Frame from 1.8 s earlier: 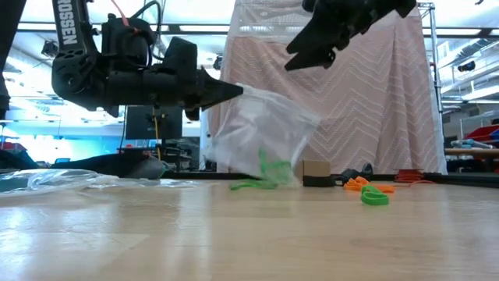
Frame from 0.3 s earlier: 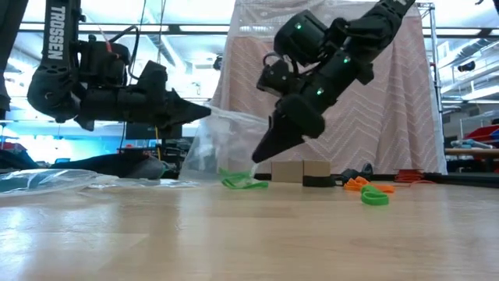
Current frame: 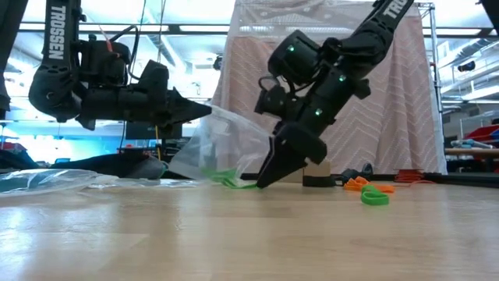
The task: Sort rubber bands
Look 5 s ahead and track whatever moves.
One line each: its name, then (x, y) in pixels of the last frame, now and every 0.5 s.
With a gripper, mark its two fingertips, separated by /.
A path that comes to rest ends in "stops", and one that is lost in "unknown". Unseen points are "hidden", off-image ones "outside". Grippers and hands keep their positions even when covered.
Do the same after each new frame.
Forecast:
clear zip bag: (223, 146) (225, 146) (226, 145) (228, 143) (231, 142) (229, 136) (223, 130) (226, 134) (232, 139) (247, 125) (254, 85)
green rubber band: (242, 185) (244, 185) (238, 92) (244, 98) (250, 105) (253, 108) (251, 108) (257, 126) (267, 151) (254, 146) (263, 116)
green rubber bands: (221, 174) (223, 174) (224, 174) (226, 173) (228, 172) (221, 163) (206, 151) (209, 155) (223, 164) (246, 158) (254, 119)
robot's left gripper: (211, 110)/(211, 110) (211, 111)/(211, 111) (211, 110)/(211, 110) (215, 103)/(215, 103) (216, 103)/(216, 103) (223, 94)/(223, 94) (229, 89)/(229, 89) (230, 90)/(230, 90) (229, 102)/(229, 102) (227, 80)/(227, 80) (223, 34)/(223, 34)
robot's right gripper: (258, 186)/(257, 180) (265, 187)/(265, 186) (250, 90)/(250, 90) (266, 102)/(266, 102) (268, 109)/(268, 109) (267, 115)/(267, 115) (258, 114)/(258, 114) (262, 119)/(262, 119) (276, 98)/(276, 97) (322, 93)/(319, 99) (356, 115)/(345, 120)

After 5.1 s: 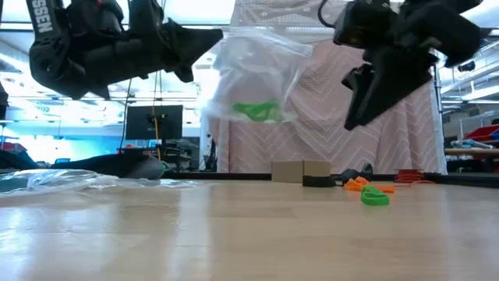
clear zip bag: (256, 76) (253, 84) (242, 99) (243, 99) (243, 98) (243, 98) (243, 98) (244, 97) (242, 93) (228, 95) (231, 97)
green rubber band: (265, 110) (260, 122) (249, 136) (250, 136) (251, 136) (251, 136) (251, 136) (251, 135) (248, 131) (222, 133) (224, 137)
green rubber band: (374, 196) (374, 196) (361, 197) (364, 197) (365, 197) (356, 194) (330, 158) (263, 38) (250, 44) (254, 57) (252, 51)
green rubber bands: (256, 112) (251, 123) (242, 137) (242, 137) (242, 137) (242, 137) (242, 137) (243, 136) (240, 132) (214, 130) (217, 134)
robot's left gripper: (221, 33)/(221, 32) (218, 40)/(218, 40) (213, 54)/(213, 54) (212, 52)/(212, 52) (212, 52)/(212, 51) (212, 52)/(212, 52) (212, 52)/(212, 51) (212, 52)/(212, 52) (215, 47)/(215, 47) stops
robot's right gripper: (360, 123)/(348, 126) (386, 186)/(362, 179) (370, 196)/(351, 187) (354, 192)/(354, 192) (368, 188)/(350, 183) (373, 196)/(349, 189) (335, 183)/(335, 183) (271, 26)/(271, 26) (255, 53)/(255, 53) (263, 65)/(263, 65) (263, 61)/(263, 61)

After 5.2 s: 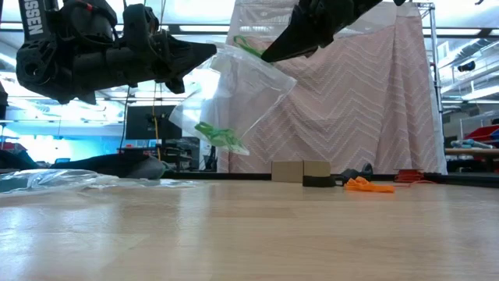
clear zip bag: (232, 98) (232, 86) (259, 84) (259, 83) (259, 81) (258, 83) (248, 85) (246, 85) (242, 87) (258, 98) (262, 99)
green rubber band: (225, 138) (225, 125) (272, 118) (273, 116) (274, 115) (269, 117) (247, 121) (237, 123) (234, 125) (266, 134) (270, 137)
green rubber band: (251, 49) (251, 48) (257, 3) (257, 11) (257, 18) (260, 25) (263, 50) (262, 49) (277, 69) (285, 117) (290, 121)
green rubber bands: (218, 136) (219, 121) (265, 119) (266, 118) (267, 116) (262, 118) (239, 119) (231, 121) (228, 123) (259, 134) (263, 137)
robot's left gripper: (215, 49)/(215, 49) (221, 37)/(221, 37) (226, 43)/(226, 43) (228, 40)/(228, 40) (228, 40)/(228, 40) (228, 40)/(228, 40) (228, 41)/(228, 40) (228, 40)/(228, 40) (228, 41)/(228, 41) (231, 54)/(231, 54) (239, 53)/(239, 53)
robot's right gripper: (263, 59)/(263, 59) (259, 57)/(259, 57) (261, 5)/(261, 5) (268, 26)/(268, 26) (265, 26)/(265, 26) (267, 35)/(267, 35) (274, 52)/(274, 52) (272, 52)/(272, 52) (277, 64)/(279, 66) (267, 32)/(269, 36) (259, 33)/(260, 37)

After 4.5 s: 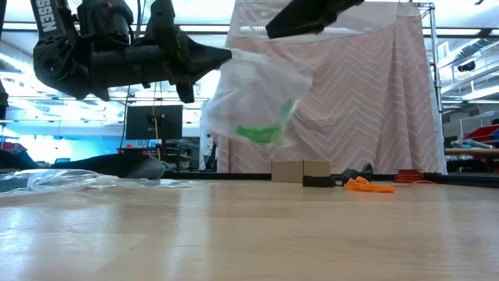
clear zip bag: (258, 98) (262, 99) (267, 101) (266, 101) (265, 101) (264, 101) (264, 101) (265, 102) (264, 107) (267, 116) (264, 123)
green rubber band: (266, 134) (270, 137) (274, 140) (274, 140) (274, 139) (273, 139) (273, 138) (273, 140) (268, 148) (277, 158) (270, 165)
green rubber band: (285, 117) (290, 121) (295, 125) (295, 125) (294, 125) (293, 125) (292, 125) (291, 127) (287, 136) (296, 143) (290, 152)
green rubber bands: (259, 134) (263, 137) (267, 140) (268, 140) (268, 139) (267, 139) (267, 138) (266, 140) (261, 147) (270, 158) (263, 164)
robot's left gripper: (231, 54)/(231, 54) (239, 53)/(239, 53) (243, 54)/(243, 54) (243, 52)/(243, 51) (243, 51)/(243, 51) (243, 50)/(243, 49) (243, 50)/(243, 50) (243, 54)/(243, 54) (243, 54)/(243, 54) (243, 72)/(243, 72) (243, 72)/(243, 72)
robot's right gripper: (267, 32)/(269, 36) (259, 33)/(260, 37) (251, 44)/(251, 48) (244, 49)/(245, 52) (243, 47)/(244, 51) (246, 54)/(246, 55) (246, 54)/(247, 57) (247, 57)/(247, 57) (253, 68)/(253, 68) (250, 60)/(250, 65) (239, 72)/(239, 78)

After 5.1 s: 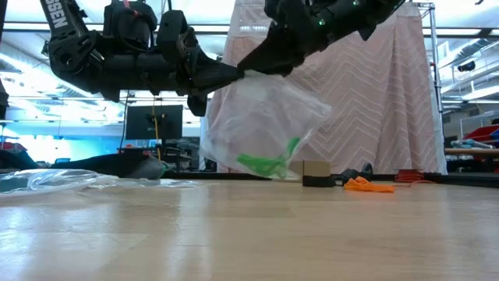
clear zip bag: (264, 125) (262, 126) (260, 128) (258, 130) (253, 131) (250, 132) (254, 131) (256, 127) (253, 126) (247, 122) (237, 119)
green rubber band: (268, 166) (265, 168) (262, 170) (260, 172) (252, 173) (247, 172) (252, 172) (253, 167) (251, 166) (246, 163) (235, 159)
green rubber band: (289, 154) (287, 156) (284, 159) (281, 162) (272, 165) (269, 165) (275, 163) (276, 158) (274, 157) (268, 154) (258, 153)
green rubber bands: (261, 165) (258, 167) (255, 169) (253, 170) (245, 171) (240, 171) (245, 170) (246, 165) (244, 165) (239, 160) (228, 155)
robot's left gripper: (243, 74)/(243, 74) (243, 71)/(243, 71) (243, 73)/(243, 73) (244, 74)/(244, 74) (243, 77)/(243, 77) (242, 82)/(242, 82) (242, 84)/(242, 84) (243, 75)/(243, 75) (243, 69)/(243, 69) (242, 65)/(242, 65) (243, 61)/(243, 61)
robot's right gripper: (239, 68)/(240, 73) (242, 71)/(243, 75) (245, 78)/(245, 78) (253, 90)/(253, 90) (264, 104)/(264, 104) (273, 106)/(273, 106) (257, 86)/(257, 89) (249, 76)/(250, 81) stops

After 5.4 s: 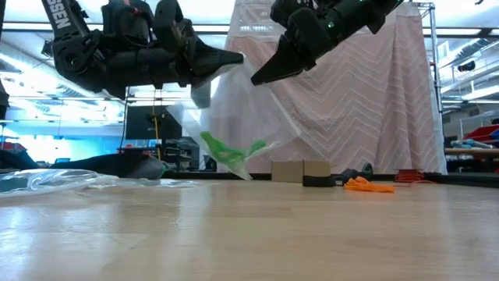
clear zip bag: (234, 117) (221, 101) (217, 94) (217, 93) (218, 94) (217, 94) (221, 97) (215, 108) (170, 118) (108, 124) (58, 130)
green rubber band: (231, 155) (212, 135) (211, 129) (211, 128) (211, 128) (209, 128) (219, 133) (206, 145) (152, 154) (88, 159) (48, 167)
green rubber band: (253, 151) (235, 133) (235, 126) (235, 124) (235, 123) (233, 123) (240, 126) (229, 141) (178, 155) (114, 163) (68, 164)
green rubber bands: (223, 151) (205, 129) (203, 122) (203, 122) (204, 122) (202, 123) (212, 130) (201, 141) (147, 147) (82, 151) (38, 158)
robot's left gripper: (242, 52)/(242, 52) (236, 33)/(236, 33) (230, 24)/(230, 24) (229, 27)/(229, 27) (229, 28)/(229, 28) (226, 29)/(226, 29) (227, 33)/(227, 32) (227, 45)/(227, 45) (210, 74)/(210, 74) (151, 64)/(151, 64) (69, 89)/(69, 88)
robot's right gripper: (255, 87)/(255, 87) (258, 91)/(258, 91) (264, 98)/(264, 98) (270, 105)/(270, 105) (276, 112)/(276, 112) (278, 113)/(278, 113) (278, 114)/(278, 114) (309, 134)/(307, 130) (315, 137)/(313, 134) (323, 149)/(322, 146) (311, 143)/(311, 140)

